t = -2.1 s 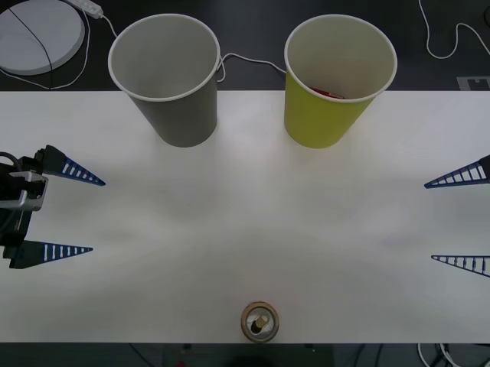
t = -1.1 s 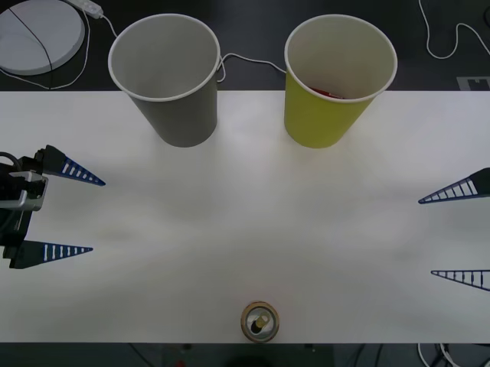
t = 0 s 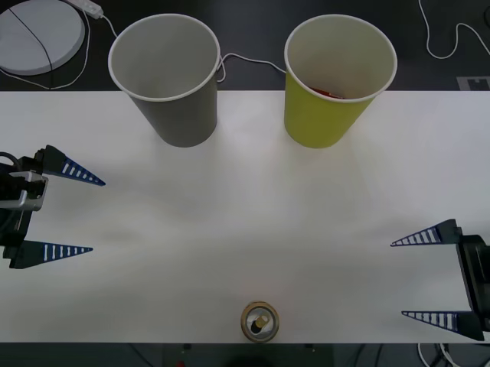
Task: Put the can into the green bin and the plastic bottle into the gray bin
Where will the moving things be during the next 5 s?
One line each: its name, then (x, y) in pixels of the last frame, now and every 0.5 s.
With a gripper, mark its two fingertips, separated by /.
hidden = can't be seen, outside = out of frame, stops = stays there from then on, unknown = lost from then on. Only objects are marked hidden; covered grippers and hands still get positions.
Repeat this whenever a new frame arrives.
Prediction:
red and gold soda can: (260, 322) (260, 322) (260, 322) (260, 322) (260, 322) (260, 322) (260, 322) (260, 321) (258, 319) (268, 310) (296, 288)
robot's right gripper: (404, 312)/(393, 248) (379, 319)/(371, 258) (353, 332)/(345, 272) (324, 345)/(317, 284) (301, 341)/(297, 282) (278, 345)/(275, 287) (258, 349)/(256, 290) (245, 349)/(244, 291) (243, 333)/(242, 311) (248, 322)/(247, 308) (280, 300)/(278, 286)

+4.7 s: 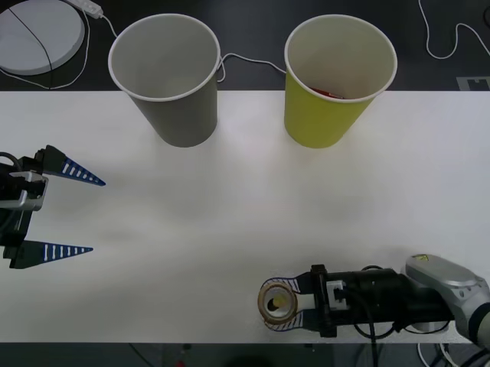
red and gold soda can: (278, 303) (311, 274) (341, 243) (375, 217) (409, 187) (436, 140) (429, 86) (404, 45) (374, 23) (355, 37) hidden
robot's right gripper: (262, 314)/(260, 300) (295, 285)/(294, 271) (326, 257)/(326, 243) (358, 231)/(359, 218) (393, 204)/(396, 193) (417, 156)/(423, 147) (410, 104)/(416, 95) (386, 58)/(393, 51) (357, 44)/(366, 38) (345, 51)/(359, 38) (344, 58)/(373, 30)

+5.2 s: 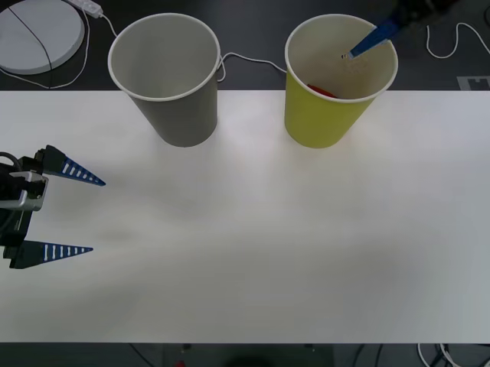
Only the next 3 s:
robot's right gripper: (356, 51)/(384, 24) (388, 51)/(403, 14) (412, 95)/(413, 45) (433, 145)/(426, 84) (452, 204)/(439, 138) (451, 251)/(435, 185) (450, 265)/(438, 199)

